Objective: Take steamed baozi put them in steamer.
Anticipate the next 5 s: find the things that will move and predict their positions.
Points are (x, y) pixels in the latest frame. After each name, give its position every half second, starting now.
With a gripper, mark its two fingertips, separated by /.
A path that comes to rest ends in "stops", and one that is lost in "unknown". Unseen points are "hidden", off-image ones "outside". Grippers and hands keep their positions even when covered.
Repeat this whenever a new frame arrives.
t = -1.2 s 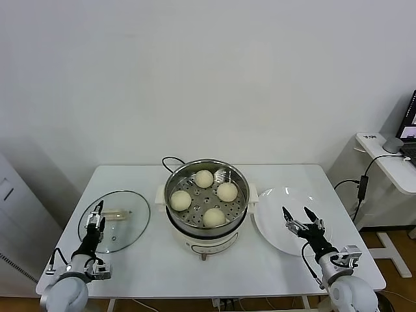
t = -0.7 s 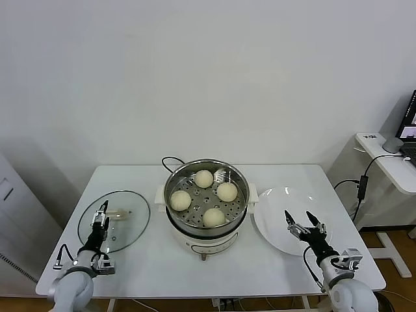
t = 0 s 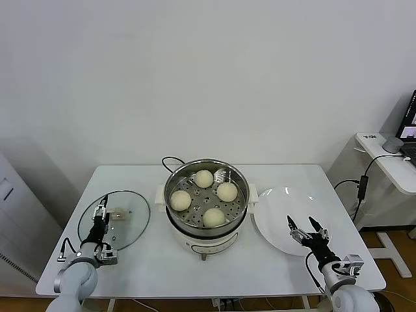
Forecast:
glass lid with cream handle: (114, 221) (114, 221) (114, 216) (110, 216) (103, 212) (100, 200) (133, 189) (176, 185) (211, 184) (208, 188) (206, 191)
robot's left gripper: (106, 197)/(109, 214) (108, 191)/(110, 207) (107, 187)/(110, 202) (106, 194)/(108, 200) (100, 195)/(101, 196) (89, 177)/(90, 179) (110, 168)/(110, 169) (173, 156)/(174, 157) (204, 159)/(204, 160) (200, 162)/(200, 164) (200, 167)/(200, 168)
robot's right gripper: (311, 219)/(291, 217) (312, 221)/(291, 219) (311, 222)/(291, 221) (311, 223)/(291, 222) (310, 222)/(290, 220) (310, 222)/(290, 220) (311, 224)/(290, 222) (313, 229)/(292, 227) stops

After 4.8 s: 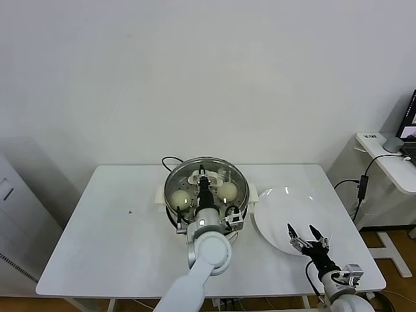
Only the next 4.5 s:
robot's left gripper: (200, 165)/(200, 166) (201, 169)/(201, 170) (202, 169)/(203, 171) (202, 170)/(202, 172) (205, 169)/(205, 175) (202, 168)/(207, 186) (177, 172)/(190, 191) (127, 206)/(152, 218) (118, 213)/(147, 220) (115, 225)/(145, 229)
robot's right gripper: (312, 227)/(291, 225) (312, 228)/(291, 226) (312, 229)/(291, 227) (312, 230)/(291, 227) (313, 228)/(292, 226) (314, 228)/(294, 226) (311, 225)/(290, 223) (306, 222)/(285, 221) (308, 226)/(286, 225) (309, 233)/(286, 233)

